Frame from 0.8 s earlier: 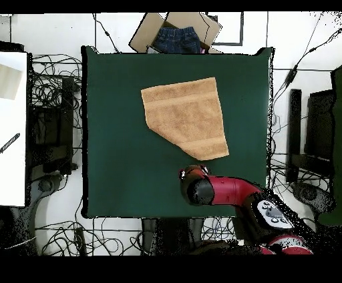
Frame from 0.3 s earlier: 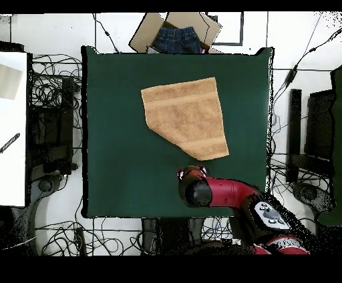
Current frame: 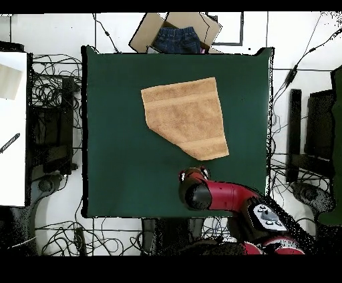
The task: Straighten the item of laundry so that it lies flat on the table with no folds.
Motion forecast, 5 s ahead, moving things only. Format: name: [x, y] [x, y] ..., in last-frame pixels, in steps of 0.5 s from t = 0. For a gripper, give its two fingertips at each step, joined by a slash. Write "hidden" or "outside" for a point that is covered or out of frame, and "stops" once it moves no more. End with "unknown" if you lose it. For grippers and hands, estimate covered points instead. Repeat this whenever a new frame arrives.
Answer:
gripper: [189, 169]/[198, 167] [186, 169]/[195, 167] [181, 171]/[190, 169] [181, 171]/[190, 169] [180, 171]/[189, 170] [177, 167]/[186, 167] [180, 162]/[190, 162] [188, 160]/[198, 160] [182, 161]/[192, 161] [170, 161]/[179, 160] [172, 158]/[181, 157]

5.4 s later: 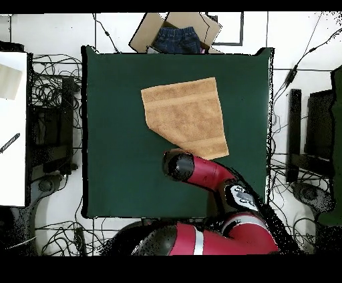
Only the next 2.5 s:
gripper: [175, 155]/[184, 155] [173, 155]/[183, 155] [163, 144]/[173, 143] [161, 131]/[171, 130] [170, 125]/[180, 125] [174, 129]/[183, 129]

